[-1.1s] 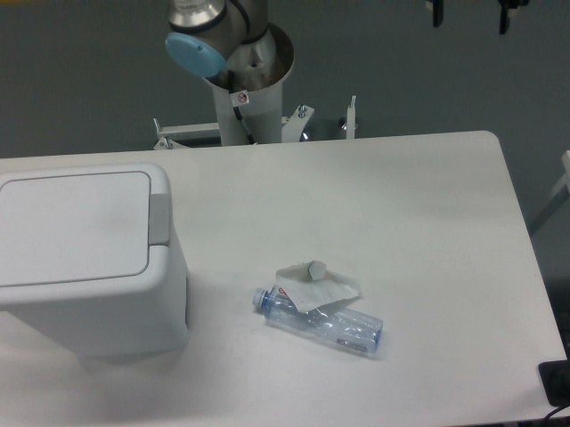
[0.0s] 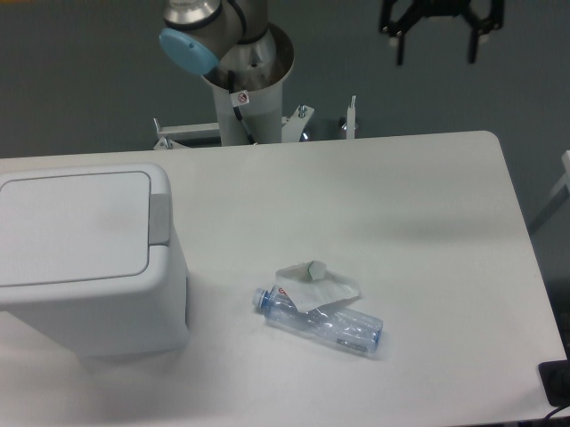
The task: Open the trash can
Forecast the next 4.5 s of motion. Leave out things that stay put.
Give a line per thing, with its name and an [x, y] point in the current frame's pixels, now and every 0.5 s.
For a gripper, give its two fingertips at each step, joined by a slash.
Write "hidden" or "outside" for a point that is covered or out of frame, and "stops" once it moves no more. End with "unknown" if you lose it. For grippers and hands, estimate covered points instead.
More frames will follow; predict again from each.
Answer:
white trash can lid: [73, 229] [73, 229] [73, 229] [73, 229] [73, 229] [73, 229] [73, 229] [65, 227] [27, 221] [5, 218]
gripper: [472, 58]/[405, 61] [390, 113]/[326, 116] [293, 175]/[231, 171] [257, 214]/[193, 211] [246, 220]/[182, 216] [232, 226]/[168, 220] [230, 226]/[167, 221] [229, 228]/[167, 222] [227, 229]/[164, 224] [238, 222]/[168, 214]

